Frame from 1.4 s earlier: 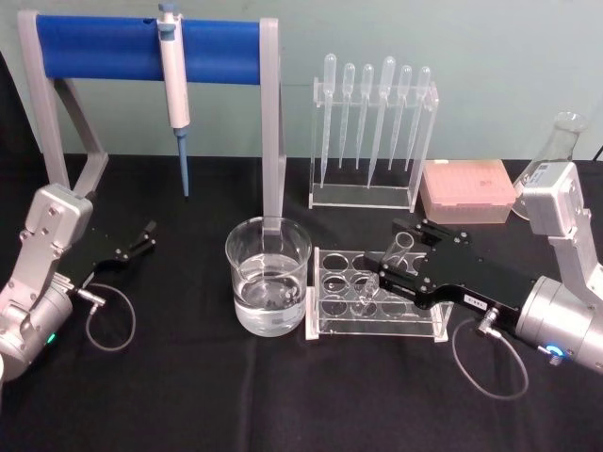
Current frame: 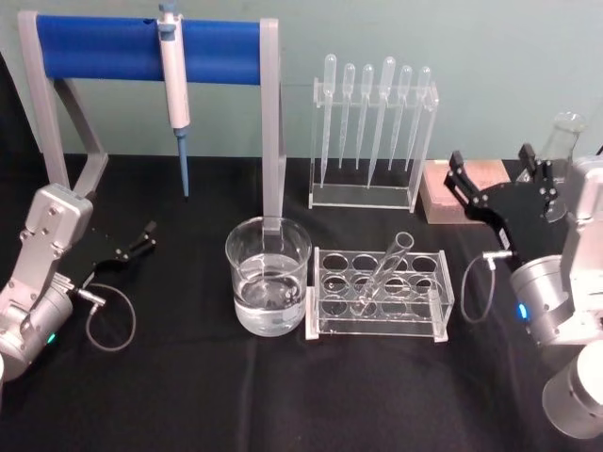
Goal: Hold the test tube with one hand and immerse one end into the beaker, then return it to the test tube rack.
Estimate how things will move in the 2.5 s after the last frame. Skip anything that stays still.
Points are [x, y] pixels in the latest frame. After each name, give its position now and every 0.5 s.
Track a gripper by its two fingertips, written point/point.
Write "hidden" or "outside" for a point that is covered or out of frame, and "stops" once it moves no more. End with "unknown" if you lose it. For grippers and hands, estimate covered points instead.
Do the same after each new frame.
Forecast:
robot's right gripper: [454, 161]/[520, 152] [441, 185]/[505, 173] stops

